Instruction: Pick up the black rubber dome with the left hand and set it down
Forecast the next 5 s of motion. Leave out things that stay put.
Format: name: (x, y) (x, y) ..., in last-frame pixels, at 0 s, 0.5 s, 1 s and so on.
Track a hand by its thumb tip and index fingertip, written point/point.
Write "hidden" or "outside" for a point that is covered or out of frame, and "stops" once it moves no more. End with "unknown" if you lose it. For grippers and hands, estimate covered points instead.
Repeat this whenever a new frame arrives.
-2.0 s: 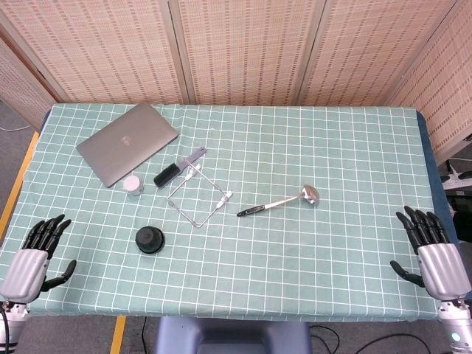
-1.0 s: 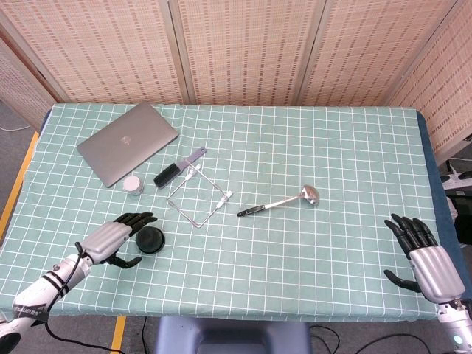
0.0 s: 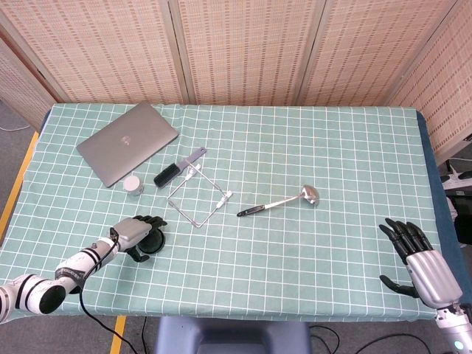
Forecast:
black rubber dome: (149, 239) (149, 239) (149, 239) (148, 241) (143, 242) (143, 239) (143, 221) (133, 187) (154, 234) (135, 232) (116, 232)
round black tray with dice: (150, 240) (150, 240) (150, 240) (149, 243) (144, 244) (145, 241) (146, 221) (142, 185) (163, 235) (137, 233) (118, 233)
left robot hand: (148, 257)/(167, 223) (151, 254)/(170, 221) (150, 254)/(167, 222) (147, 256)/(161, 230) (141, 258)/(156, 231) (141, 255)/(156, 227) (142, 235)/(155, 208) (136, 196)/(146, 176) (153, 248)/(168, 220) (133, 249)/(148, 221) (120, 244)/(131, 219)

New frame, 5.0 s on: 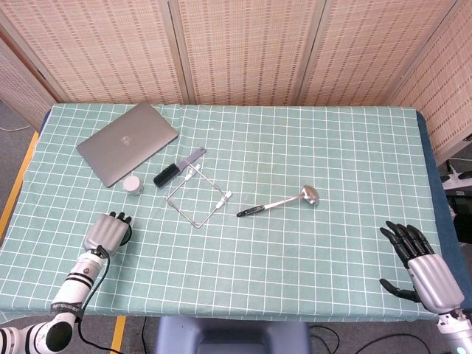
black rubber dome: (116, 232) (140, 236) (145, 237) (147, 236) (146, 237) (146, 237) (146, 237) (147, 236) (140, 228) (129, 223) (124, 223)
round black tray with dice: (118, 233) (142, 237) (146, 239) stops
left robot hand: (120, 244)/(131, 219) (139, 252)/(152, 223) (142, 253)/(156, 225) (145, 251)/(163, 218) (143, 251)/(162, 218) (144, 251)/(163, 218) (143, 251)/(160, 222) (143, 250)/(157, 224) (136, 242)/(148, 216) (126, 237)/(138, 205) (120, 237)/(129, 200)

